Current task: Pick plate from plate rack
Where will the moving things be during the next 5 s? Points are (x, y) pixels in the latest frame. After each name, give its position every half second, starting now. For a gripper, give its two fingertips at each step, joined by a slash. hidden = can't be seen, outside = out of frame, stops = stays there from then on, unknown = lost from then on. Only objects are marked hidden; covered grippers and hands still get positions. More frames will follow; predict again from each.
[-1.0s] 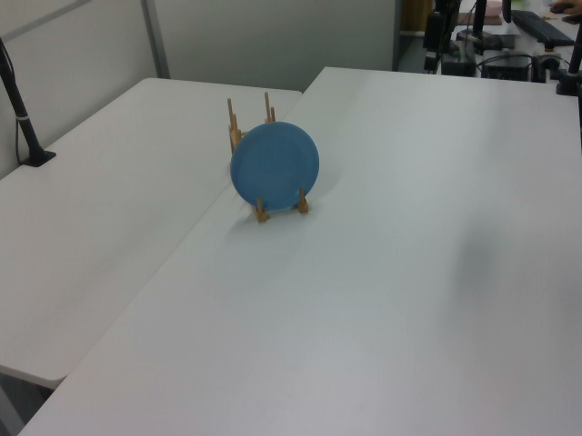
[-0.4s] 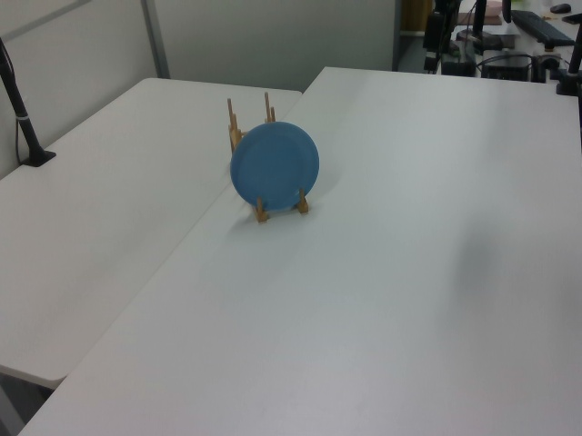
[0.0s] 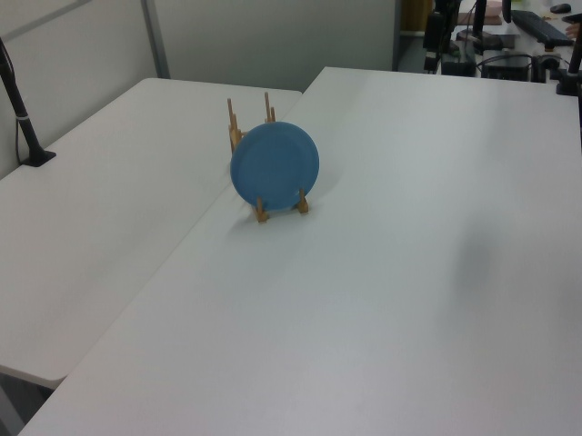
blue plate: (275, 166) (275, 166) (275, 166) (275, 166) (275, 166) (275, 166) (273, 164) (266, 156) (272, 117) (348, 116) (415, 139)
gripper: (441, 53)/(429, 70) (440, 54)/(431, 71) (428, 59)/(430, 77) (379, 51)/(375, 69) (325, 87)/(314, 105) (305, 123)/(293, 143) (296, 131)/(290, 140) (292, 135)/(291, 137) (294, 87)/(292, 89) (365, 85)/(363, 86) (431, 113)/(431, 113)

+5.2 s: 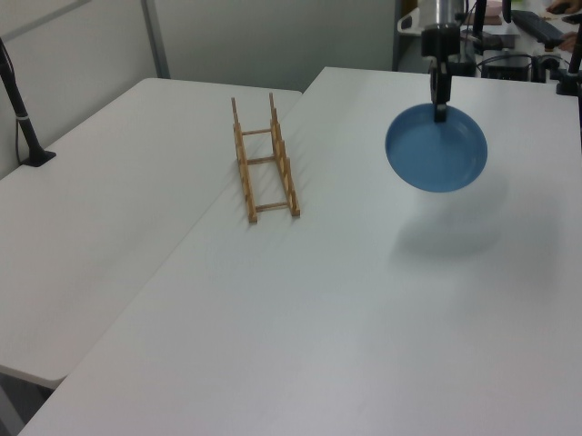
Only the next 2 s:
blue plate: (436, 148) (427, 189) (427, 199) (428, 206) (428, 208)
gripper: (439, 124)/(439, 124) (433, 164)/(433, 164) (432, 179)/(433, 179) (426, 167)/(428, 173) (419, 99)/(414, 104)

